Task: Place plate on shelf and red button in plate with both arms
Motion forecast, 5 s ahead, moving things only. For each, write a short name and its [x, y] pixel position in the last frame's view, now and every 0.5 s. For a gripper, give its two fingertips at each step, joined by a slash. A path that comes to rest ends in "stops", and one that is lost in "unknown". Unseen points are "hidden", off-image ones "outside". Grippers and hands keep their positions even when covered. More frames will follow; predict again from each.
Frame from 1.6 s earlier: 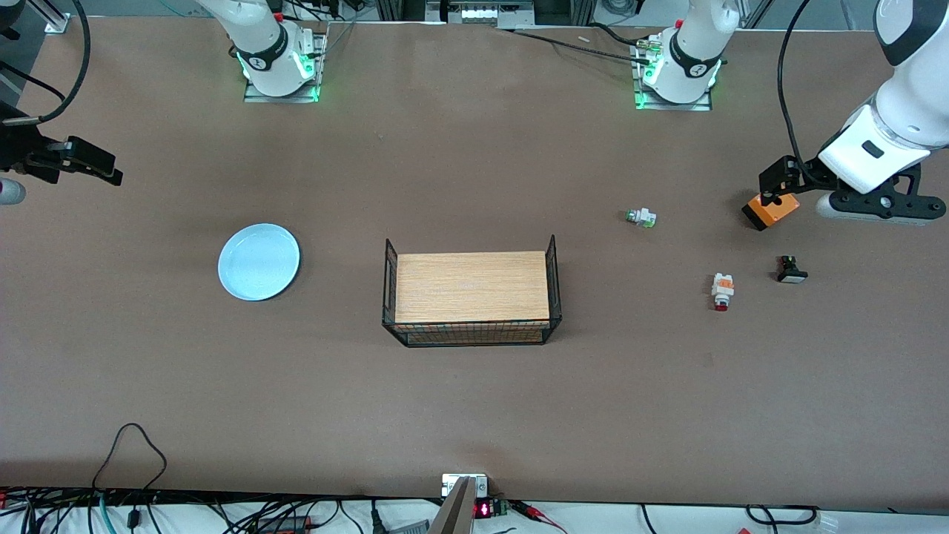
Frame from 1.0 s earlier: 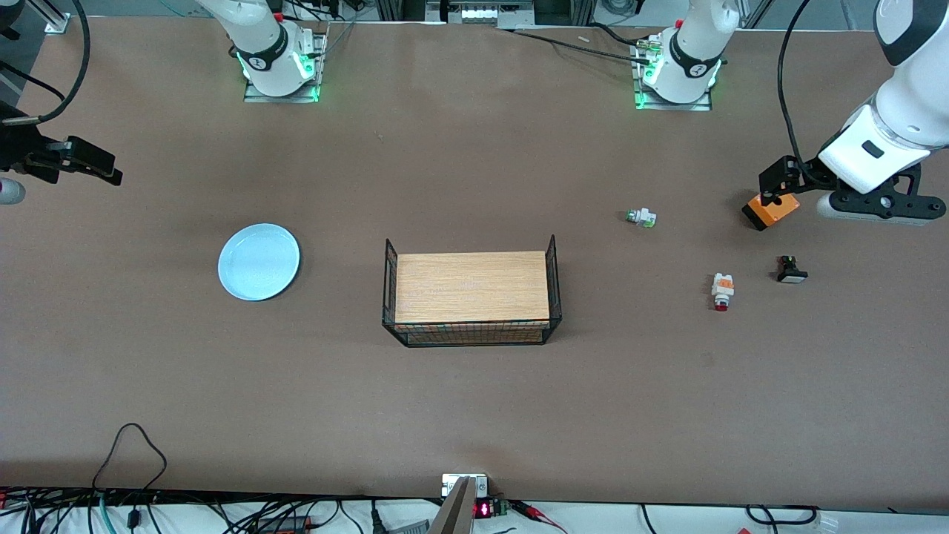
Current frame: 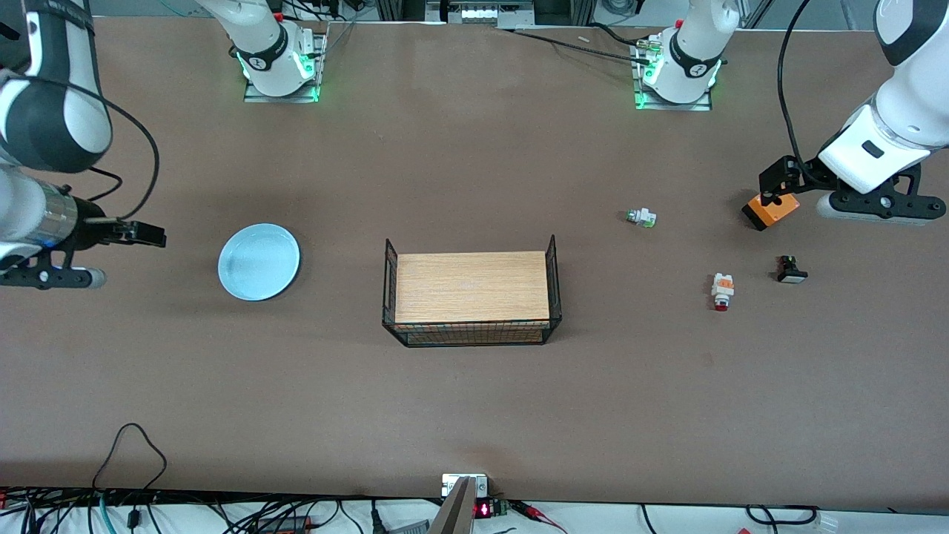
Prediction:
light blue plate: [259, 263] [259, 263] [259, 263] [259, 262] [255, 252] [248, 239] [255, 231] [317, 222] [368, 226] [406, 237] [444, 249]
robot's right gripper: [109, 239]/[161, 242] [136, 260]/[182, 263] [178, 253]/[217, 256] [203, 249]/[231, 251] [219, 245]/[222, 245] [203, 231]/[204, 231] [204, 215]/[205, 215] [274, 195]/[275, 196] [360, 180]/[361, 181] [393, 205]/[394, 206] [412, 216]/[413, 216]

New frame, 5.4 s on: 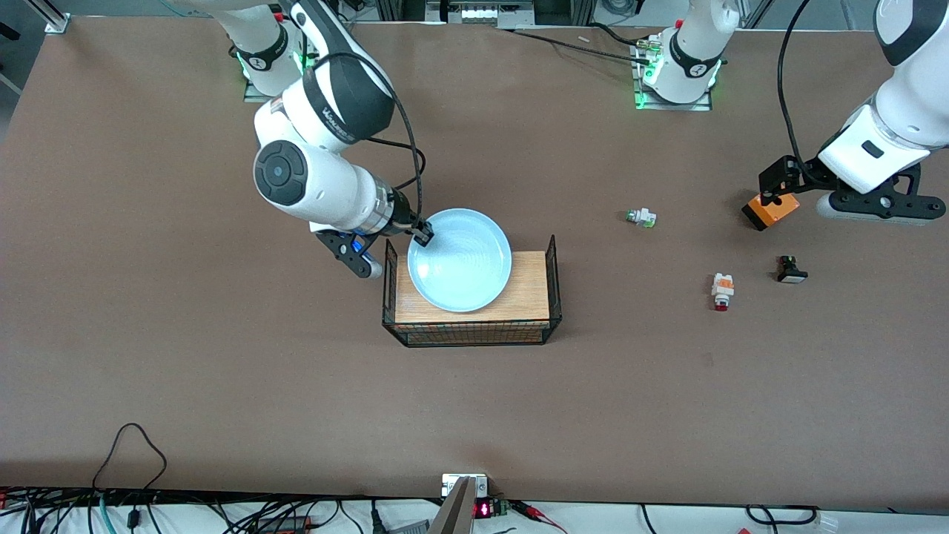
red button with white body: [722, 291] [722, 291] [722, 291] [722, 291] [722, 291] [722, 291] [722, 291] [722, 291] [722, 290] [703, 284] [602, 261]
robot's left gripper: [764, 201]/[822, 206] [764, 201]/[822, 206] [764, 201]/[822, 206] [764, 201]/[822, 206] [744, 200]/[797, 204] [726, 254]/[772, 259] [710, 288]/[750, 296] [705, 290]/[741, 299] [713, 295]/[730, 300] [715, 281]/[733, 287] [628, 245]/[650, 250]
robot's right gripper: [424, 227]/[425, 228] [427, 237]/[428, 238] [427, 237]/[437, 246] [407, 223]/[442, 247] [298, 229]/[349, 240] [166, 256]/[221, 259] [88, 249]/[144, 250] [67, 214]/[125, 214] [71, 190]/[128, 190] stops

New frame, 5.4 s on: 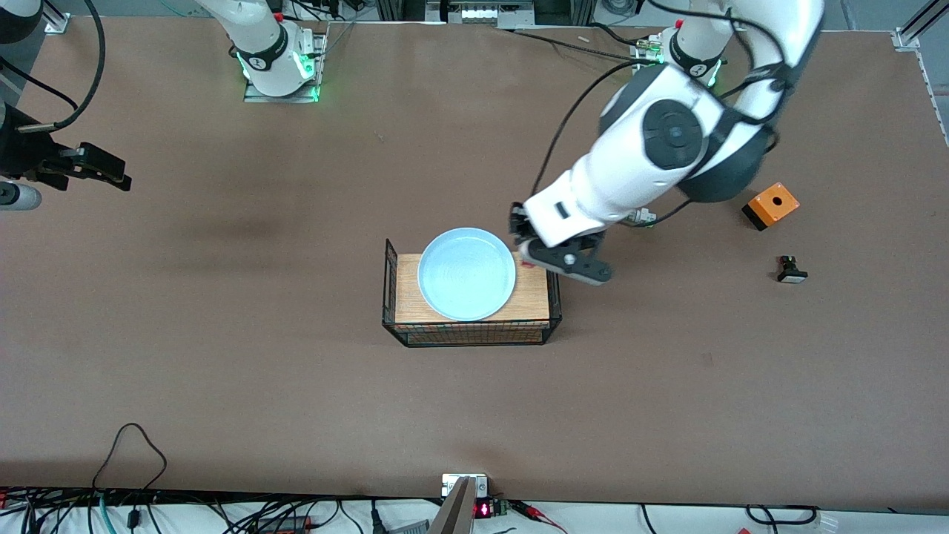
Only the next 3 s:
red button with white body: [528, 245] [495, 265] [488, 277] stops
robot's left gripper: [516, 241]/[537, 248] [474, 266]/[493, 274] [468, 266]/[500, 277] [495, 246]/[545, 256] [631, 229]/[689, 233] [758, 212]/[816, 214] [782, 206]/[839, 205]

